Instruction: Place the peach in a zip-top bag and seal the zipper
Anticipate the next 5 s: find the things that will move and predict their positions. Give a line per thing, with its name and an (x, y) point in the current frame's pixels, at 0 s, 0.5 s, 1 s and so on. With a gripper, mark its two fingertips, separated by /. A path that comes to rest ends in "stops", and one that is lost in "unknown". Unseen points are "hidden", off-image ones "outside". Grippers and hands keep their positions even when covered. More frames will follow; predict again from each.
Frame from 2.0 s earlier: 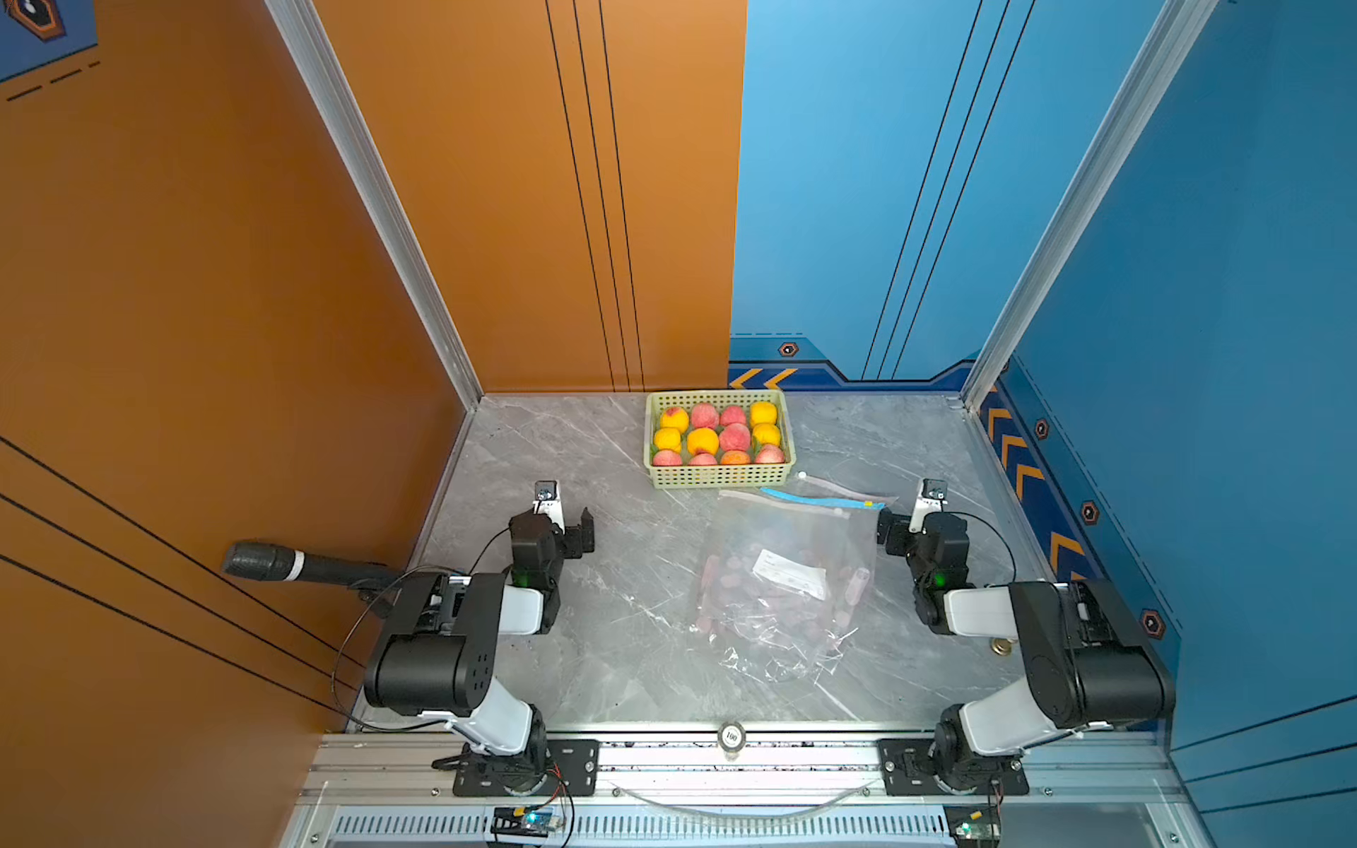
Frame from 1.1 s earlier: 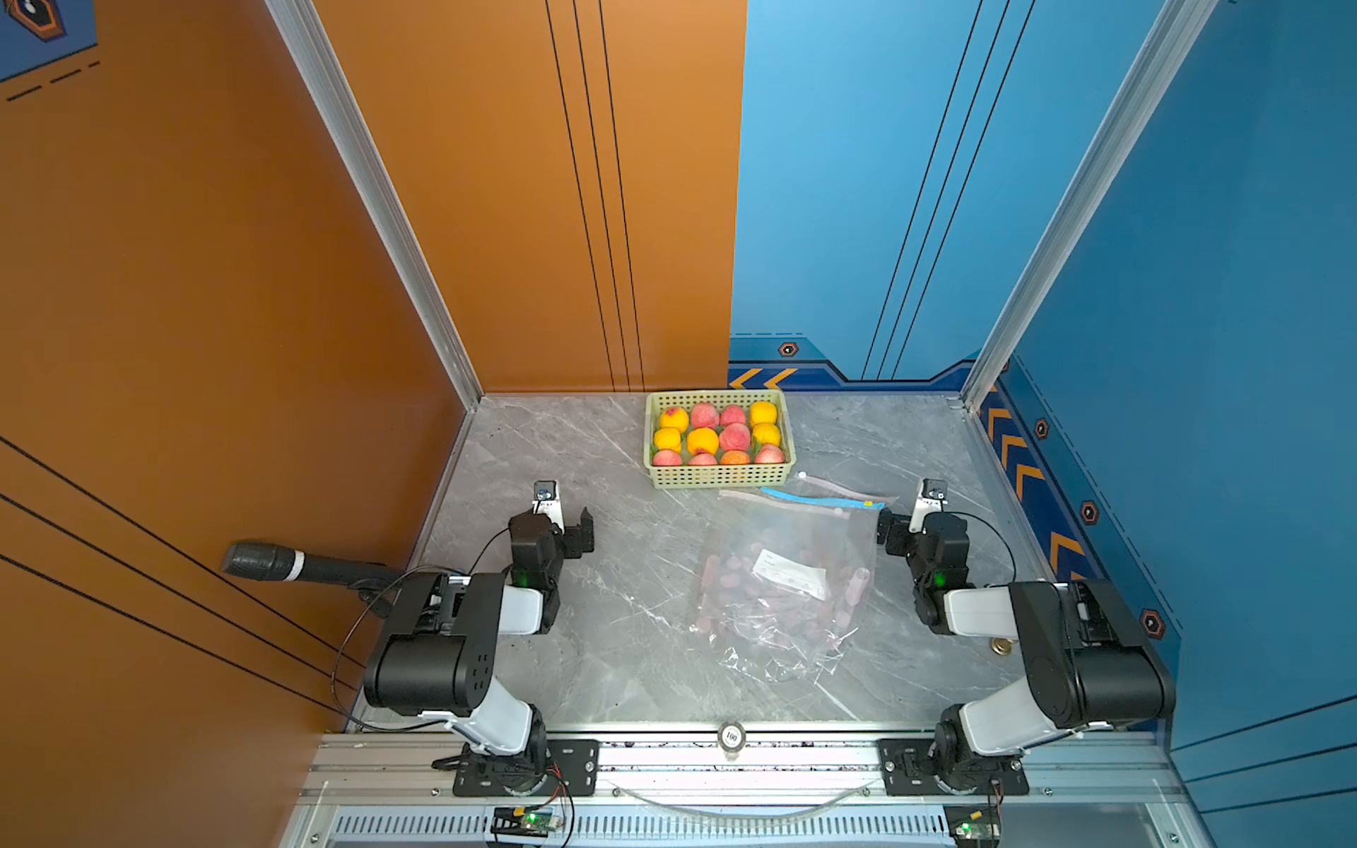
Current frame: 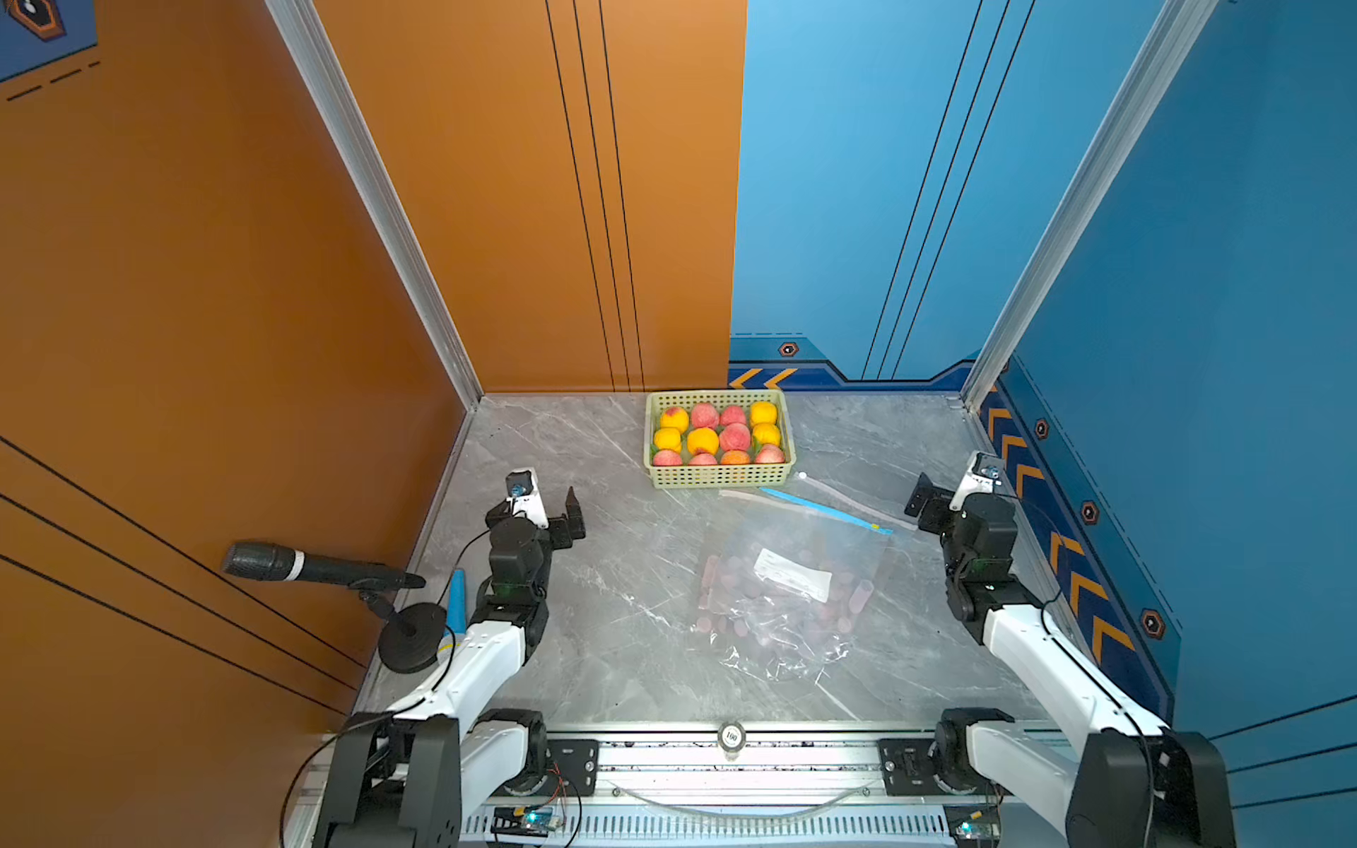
clear zip-top bag with blue zipper: (797, 568) (797, 568) (797, 568) (799, 566) (799, 566) (800, 566) (801, 566) (805, 555) (797, 487) (757, 484) (754, 492)
robot's left gripper: (516, 496)/(571, 490) (571, 491)/(626, 486) (656, 559)/(709, 577) (669, 580)/(717, 600) (658, 575)/(706, 592) (660, 573)/(708, 590) (660, 572)/(708, 589) (645, 543)/(699, 551) (604, 487)/(656, 484) (603, 409)/(658, 440) (660, 429)/(693, 476)
robot's right gripper: (923, 477)/(981, 493) (917, 456)/(976, 473) (868, 524)/(903, 534) (871, 555)/(896, 572) (853, 541)/(875, 560) (872, 532)/(898, 553) (850, 559)/(870, 579) (846, 539)/(848, 540) (806, 474)/(807, 473) (793, 461)/(794, 460) (789, 468)/(790, 467)

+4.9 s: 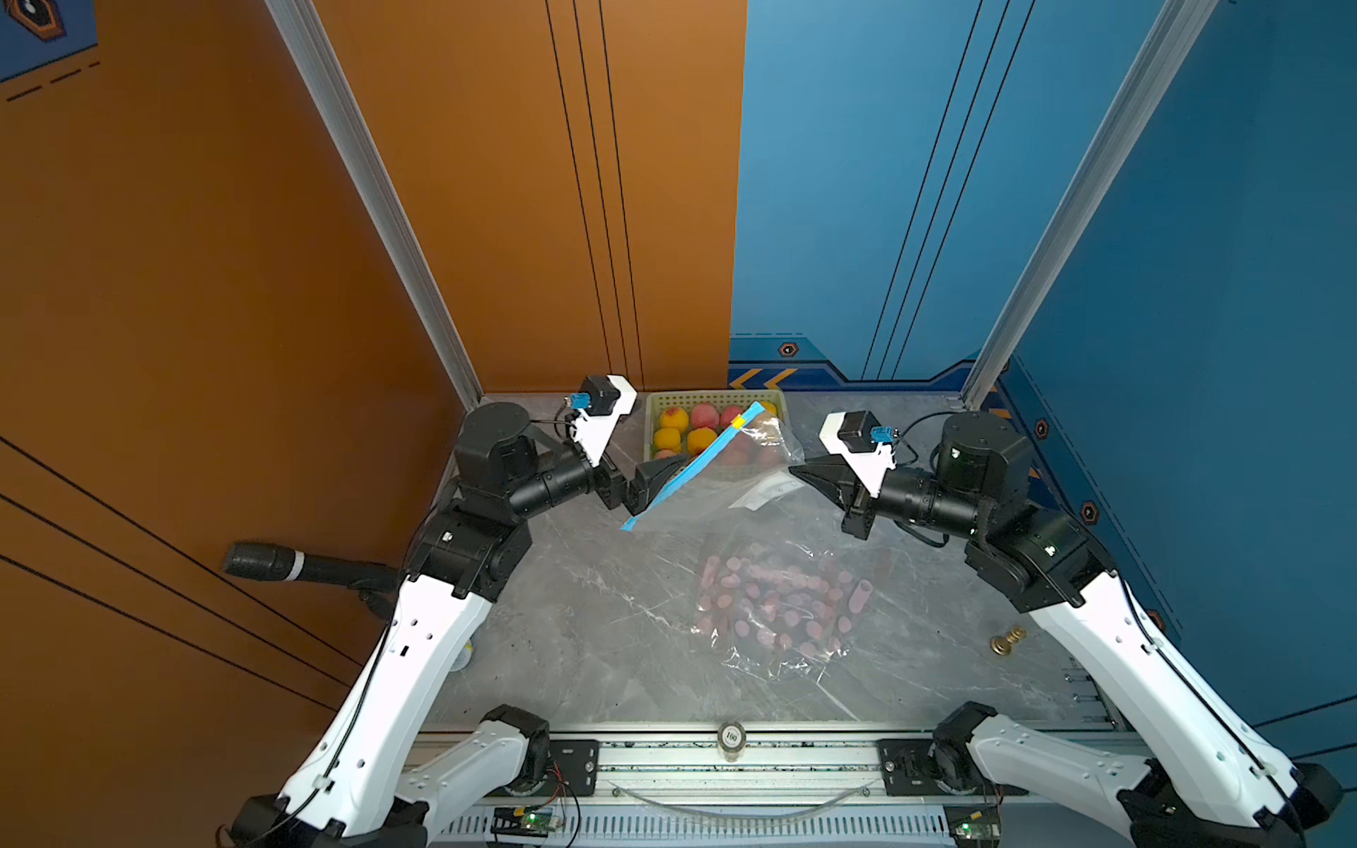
clear zip-top bag with blue zipper: (753, 488) (757, 502) (746, 494) (744, 495) (729, 490) (673, 471) (659, 491) (655, 516) (645, 520) stops
robot's left gripper: (642, 406)/(684, 457) (683, 473)/(697, 499) (631, 468)/(667, 513) (696, 495)/(707, 516) (690, 495)/(691, 496) (631, 473)/(632, 474) (613, 502)/(614, 502) (656, 534)/(657, 534) (666, 524)/(667, 525) stops
robot's right gripper: (790, 468)/(791, 467) (783, 465)/(783, 464) (782, 465)/(783, 464) (779, 468)/(779, 466) (765, 474)/(787, 449) (755, 461)/(787, 456) (731, 467)/(759, 465) (674, 498)/(699, 498) (665, 495)/(681, 495) (665, 499)/(669, 499) (668, 499)/(669, 499)

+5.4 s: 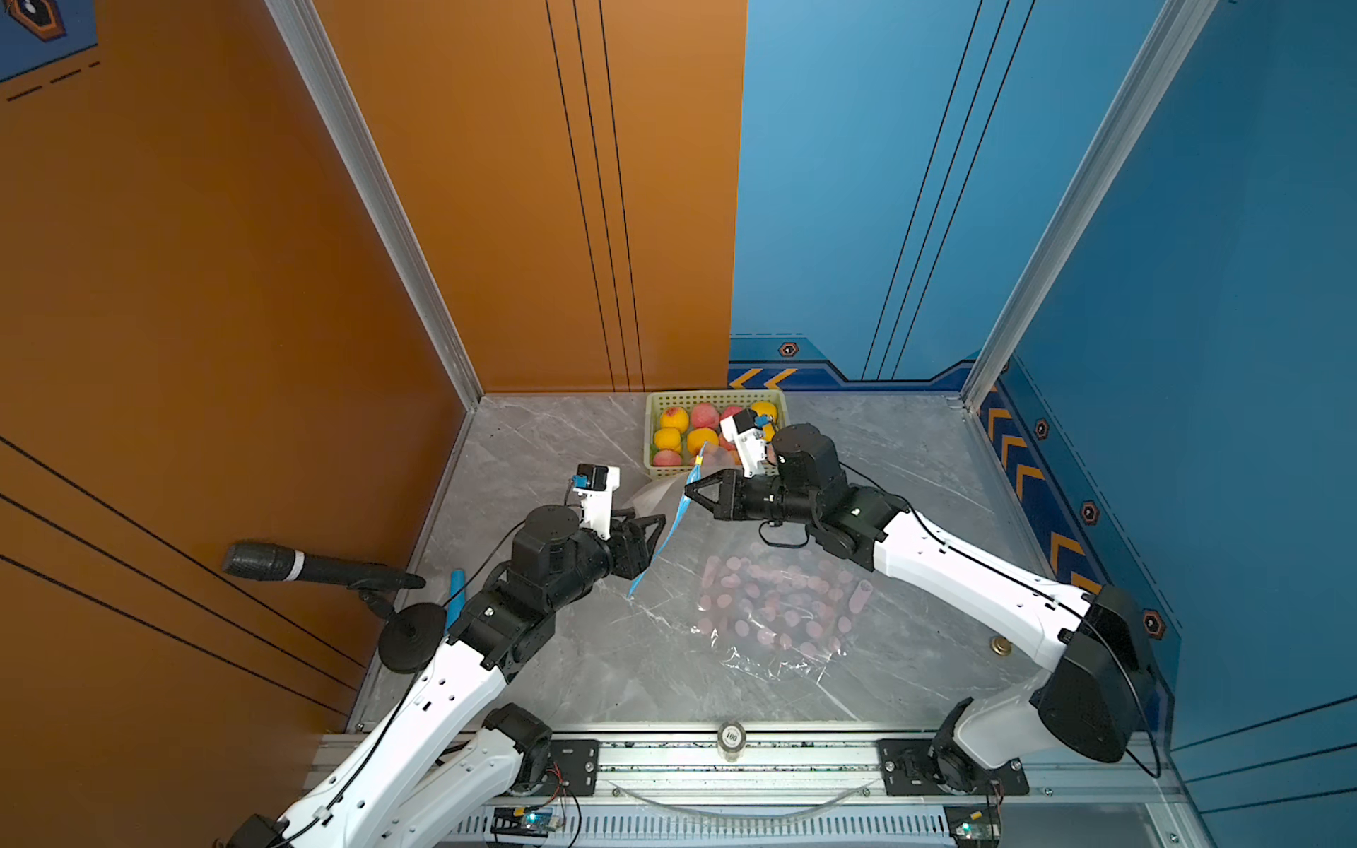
robot's left gripper: (636, 513)/(665, 520) (657, 515)/(680, 521) (666, 513)/(681, 517) (670, 514)/(671, 514) (657, 507)/(674, 512) (665, 504)/(689, 511) (670, 524)/(690, 532) (661, 534)/(678, 540) (668, 537)/(686, 545) (658, 523)/(659, 524) (643, 496)/(644, 497)
robot's right gripper: (687, 491)/(688, 491) (684, 499)/(685, 499) (680, 501)/(680, 501) (681, 503)/(682, 503) (691, 508)/(692, 507) (692, 516)/(693, 516) (693, 516)/(693, 516) (693, 514)/(694, 514) (692, 506)/(692, 506) (694, 513)/(695, 513) (686, 534)/(704, 518)

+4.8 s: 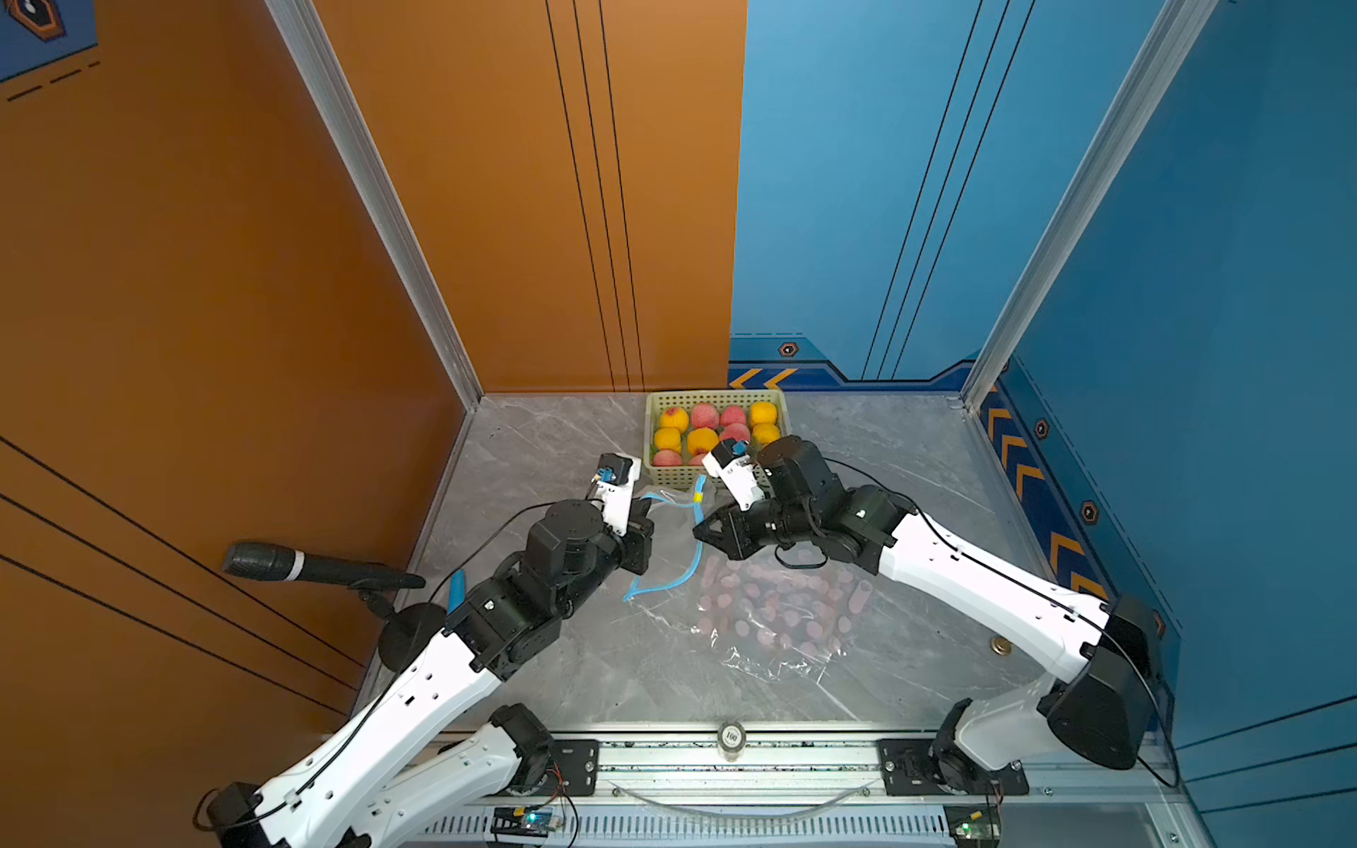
clear zip-top bag with blue zipper: (651, 541) (649, 531) (660, 529) (619, 504) (539, 466) (583, 524) (583, 515) (585, 519) (600, 509) (618, 506) (631, 507)
robot's left gripper: (649, 501)/(650, 502) (635, 501)/(636, 502) (644, 521)/(645, 522) (532, 476)/(533, 476) (524, 468)/(526, 467) (601, 513)/(602, 513) (602, 504)/(603, 503) (607, 508)/(608, 508) (609, 490)/(609, 489) (584, 496)/(585, 496) (588, 499)/(589, 499)
robot's right gripper: (695, 533)/(700, 531) (718, 509)/(741, 480) (702, 496)/(725, 466) (700, 457)/(739, 431) (670, 455)/(710, 442) (649, 488)/(682, 489) (618, 500)/(650, 502) (609, 505)/(639, 506) (609, 514)/(641, 516) (663, 517)/(697, 511) (659, 489)/(688, 483)

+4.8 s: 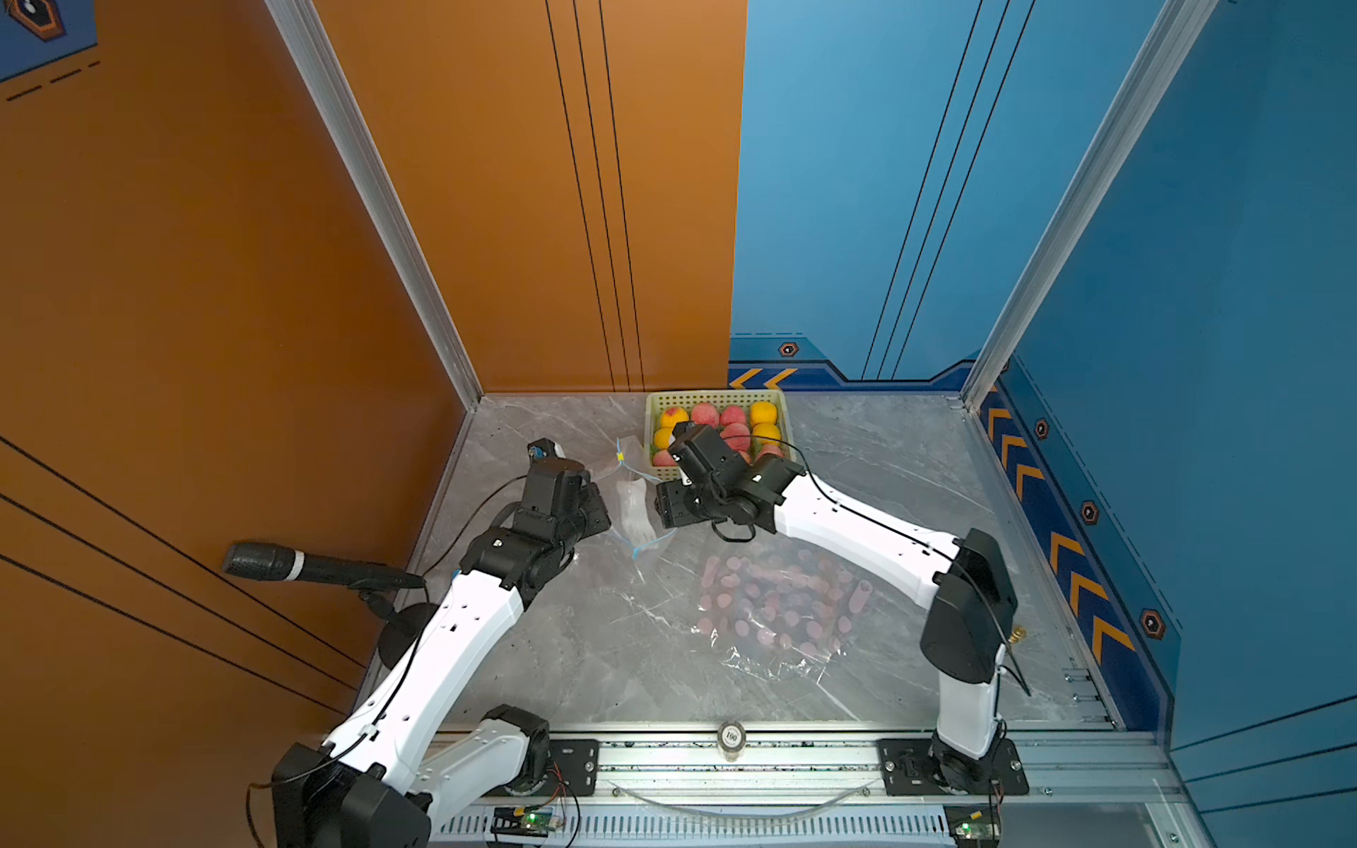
clear zip-top bag with blue zipper: (630, 505) (635, 511) (642, 513) (640, 515) (635, 523) (616, 525) (591, 504) (587, 497) stops
robot's left gripper: (586, 500)/(587, 500) (591, 499)/(592, 498) (594, 501)/(595, 501) (595, 501)/(596, 501) (595, 500)/(596, 499) (595, 494)/(596, 494) (575, 486)/(576, 485) (583, 473)/(584, 473) (601, 469)/(602, 469) stops
robot's right gripper: (658, 506)/(693, 498) (637, 498)/(676, 489) (621, 467)/(658, 470) (630, 472)/(643, 469) (612, 504)/(622, 499) (631, 518)/(647, 511) (617, 495)/(640, 487) (686, 422)/(710, 421) (697, 445)/(731, 439) (691, 445)/(723, 435) (691, 444)/(715, 436)

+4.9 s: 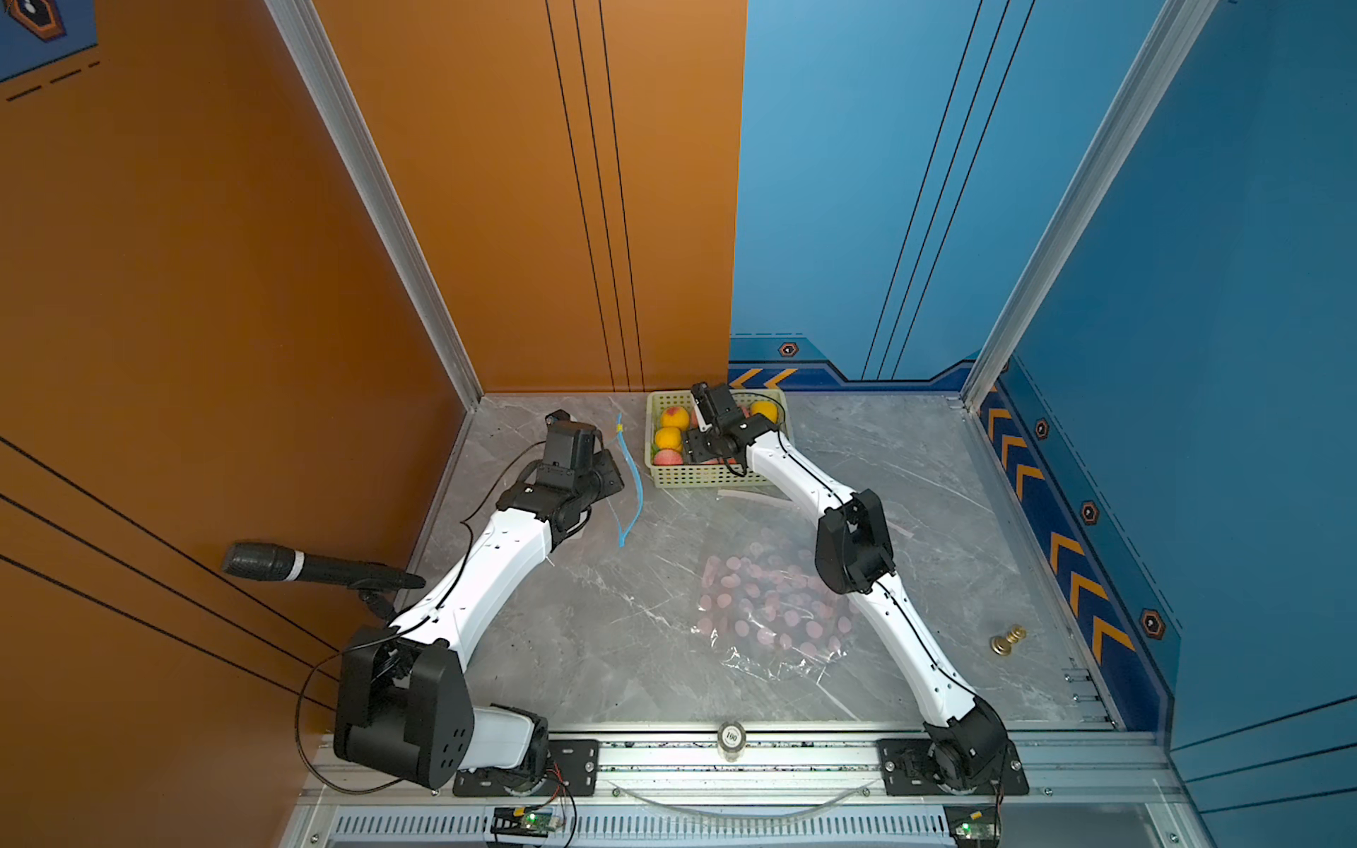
clear zip-top bag with blue zipper: (596, 494) (598, 494) (600, 494) (604, 493) (612, 487) (620, 481) stops
yellow peach: (702, 441) (704, 447) (710, 432) (710, 424) (687, 444) (664, 465) (631, 489) (589, 517) stops
pink-dotted plastic bags: (784, 583) (784, 589) (792, 601) (797, 611) stops
robot's left gripper: (603, 470)/(604, 470) (607, 471)/(608, 471) (611, 470)/(612, 470) (613, 470)/(614, 470) (625, 454)/(626, 453) (630, 450)/(631, 450) (636, 451)/(637, 450) (627, 453)/(627, 453) stops
robot's right gripper: (688, 445)/(718, 435) (697, 450)/(718, 443) (715, 461)/(736, 454) (708, 415)/(731, 410) (673, 447)/(693, 443) (644, 463)/(665, 459) (634, 476)/(671, 464) (691, 423)/(722, 419) (743, 440)/(775, 441) (737, 440)/(769, 437) (737, 452)/(767, 448)

